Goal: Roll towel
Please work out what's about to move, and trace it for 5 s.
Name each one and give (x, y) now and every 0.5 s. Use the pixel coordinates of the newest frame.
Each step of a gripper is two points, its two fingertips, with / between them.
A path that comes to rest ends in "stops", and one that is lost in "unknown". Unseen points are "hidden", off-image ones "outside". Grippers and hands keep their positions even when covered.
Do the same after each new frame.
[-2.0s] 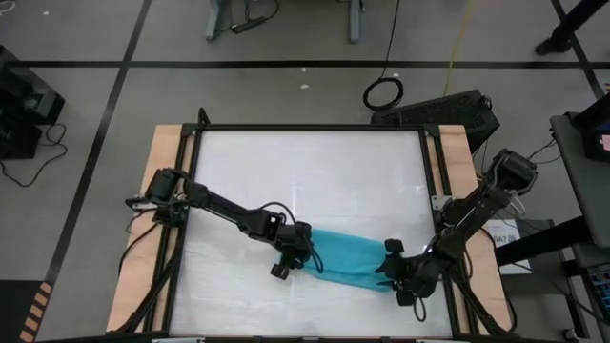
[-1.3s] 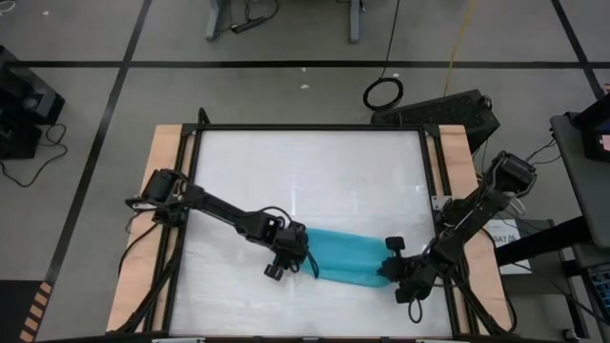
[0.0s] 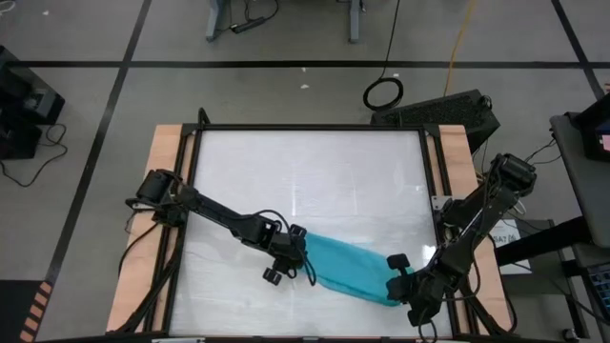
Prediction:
turquoise towel: (353, 269) (356, 272) (358, 274) (361, 276) (364, 277) (355, 266) (339, 247) (325, 227) (318, 214) stops
robot's left gripper: (301, 258)/(296, 268) (303, 259)/(300, 265) (305, 260)/(305, 261) (305, 255)/(301, 262) (320, 252)/(314, 265) (326, 244)/(321, 256) (327, 200)/(322, 210) (318, 161)/(316, 172) (311, 222)/(305, 234) (308, 254)/(302, 266) (306, 258)/(299, 268)
robot's right gripper: (388, 299)/(388, 299) (393, 306)/(393, 306) (399, 317)/(399, 317) (402, 324)/(398, 313) (408, 313)/(405, 303) (394, 306)/(391, 297) (355, 289)/(353, 280) (313, 239)/(314, 231) (339, 270)/(336, 261) (342, 273)/(337, 263) (339, 268)/(336, 261)

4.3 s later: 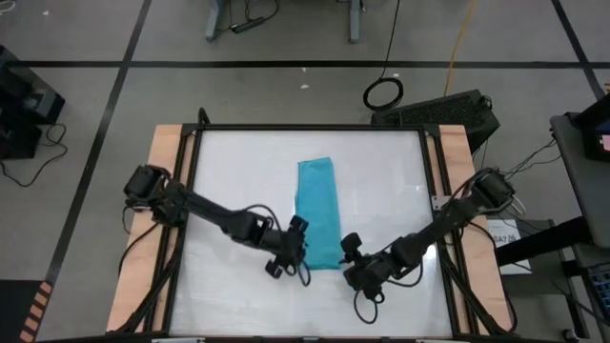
turquoise towel: (318, 214) (318, 214) (318, 214) (318, 215) (320, 220) stops
robot's left gripper: (309, 245)/(302, 257) (307, 256)/(300, 267) (308, 257)/(302, 268) (309, 260)/(307, 266) (306, 268)/(306, 269) (306, 276)/(306, 277) (310, 281)/(310, 281) (307, 279)/(307, 279) (308, 278)/(308, 278) (306, 274)/(307, 275) (306, 273)/(306, 274)
robot's right gripper: (343, 272)/(339, 263) (340, 270)/(336, 261) (338, 264)/(336, 260) (335, 263)/(335, 263) (337, 270)/(337, 270) (341, 272)/(341, 272) (343, 270)/(343, 270) (341, 267)/(341, 267) (342, 266)/(342, 265) (343, 270)/(343, 261) (351, 281)/(347, 269)

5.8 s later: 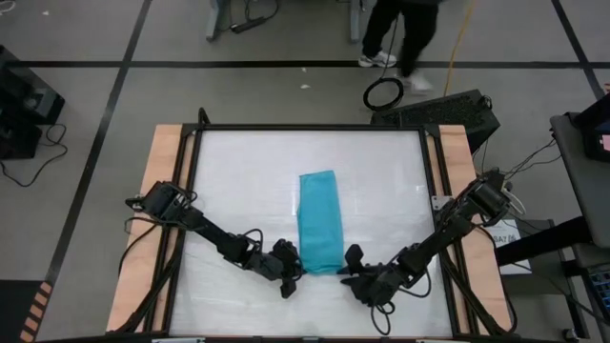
robot's left gripper: (307, 272)/(307, 273) (307, 272)/(307, 273) (306, 273)/(307, 274) (307, 270)/(307, 281) (307, 285)/(302, 297) (317, 277)/(312, 288) (312, 263)/(307, 273) (306, 265)/(300, 276) (308, 266)/(306, 269) (309, 279)/(309, 280) (308, 277)/(308, 277)

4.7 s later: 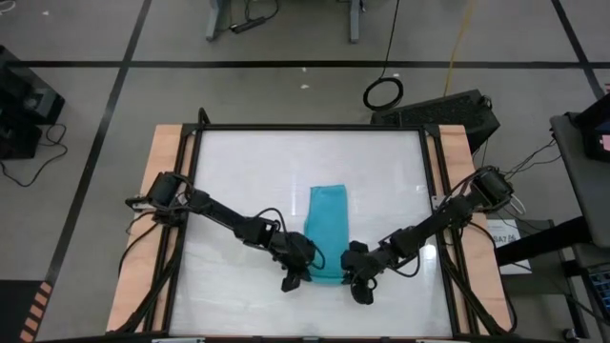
robot's left gripper: (311, 280)/(311, 281) (308, 275)/(308, 276) (305, 274)/(305, 275) (307, 270)/(307, 271) (307, 269)/(307, 269) (307, 269)/(307, 269) (310, 268)/(310, 275) (306, 272)/(302, 282) (309, 272)/(303, 282) (316, 267)/(309, 278) (314, 262)/(306, 272)
robot's right gripper: (343, 283)/(343, 283) (343, 280)/(343, 278) (350, 290)/(347, 279) (349, 286)/(345, 277) (343, 287)/(339, 279) (341, 277)/(337, 268) (342, 275)/(339, 267) (342, 270)/(341, 267) stops

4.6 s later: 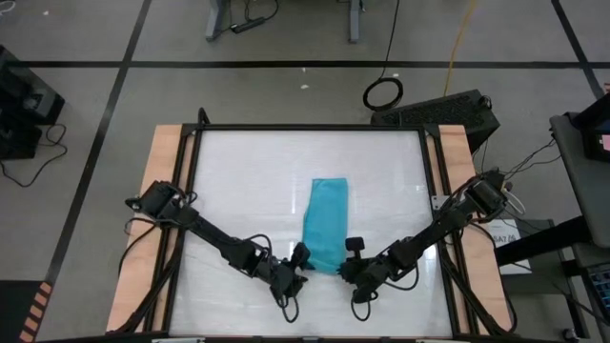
robot's left gripper: (317, 268)/(309, 279) (315, 261)/(307, 272) (313, 264)/(311, 266) (315, 267)/(315, 268) (313, 267)/(313, 267) (312, 265)/(312, 266) (313, 263)/(313, 264) (313, 264)/(313, 264) (312, 266)/(312, 267) (311, 268)/(310, 269) (307, 258)/(304, 265)
robot's right gripper: (342, 272)/(342, 272) (341, 272)/(341, 272) (342, 273)/(342, 272) (345, 272)/(345, 271) (344, 279)/(344, 269) (353, 282)/(350, 272) (346, 283)/(343, 277) (343, 272)/(339, 266) (341, 266)/(338, 259) (338, 259)/(336, 255) (337, 263)/(337, 263)

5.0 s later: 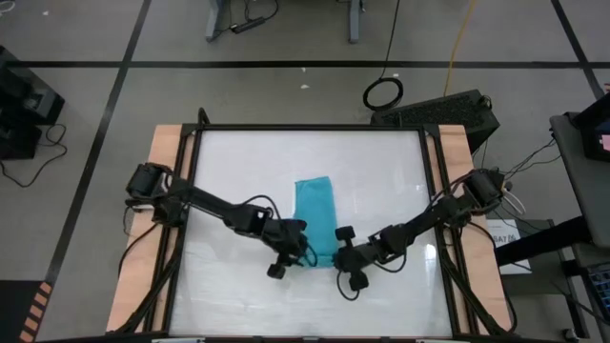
turquoise towel: (315, 223) (318, 228) (322, 231) (324, 232) (327, 234) (329, 236) (328, 232) (327, 230) (322, 227) (323, 229) (325, 232)
robot's left gripper: (307, 258)/(304, 265) (307, 270)/(298, 283) (309, 262)/(302, 274) (305, 264)/(303, 269) (305, 266)/(304, 267) (303, 272)/(303, 272) (306, 265)/(305, 265) (306, 264)/(306, 264) (305, 266)/(305, 267) (303, 267)/(300, 273) (305, 260)/(301, 270)
robot's right gripper: (337, 263)/(337, 263) (338, 270)/(338, 270) (336, 274)/(336, 274) (334, 275)/(334, 274) (336, 277)/(336, 276) (344, 271)/(342, 263) (345, 283)/(340, 273) (341, 276)/(337, 267) (336, 264)/(334, 255) (335, 265)/(335, 265) (337, 269)/(337, 269)

